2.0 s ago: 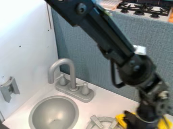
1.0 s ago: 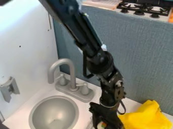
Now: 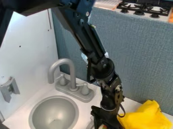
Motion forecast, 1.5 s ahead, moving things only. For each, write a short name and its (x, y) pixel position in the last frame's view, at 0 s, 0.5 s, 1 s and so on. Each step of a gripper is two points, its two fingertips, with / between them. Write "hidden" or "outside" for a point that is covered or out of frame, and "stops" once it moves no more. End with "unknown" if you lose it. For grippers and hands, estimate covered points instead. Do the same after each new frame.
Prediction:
black robot gripper: (97, 128)/(109, 128) (96, 128)/(112, 128) (89, 128)/(111, 128) (64, 126)/(88, 128)

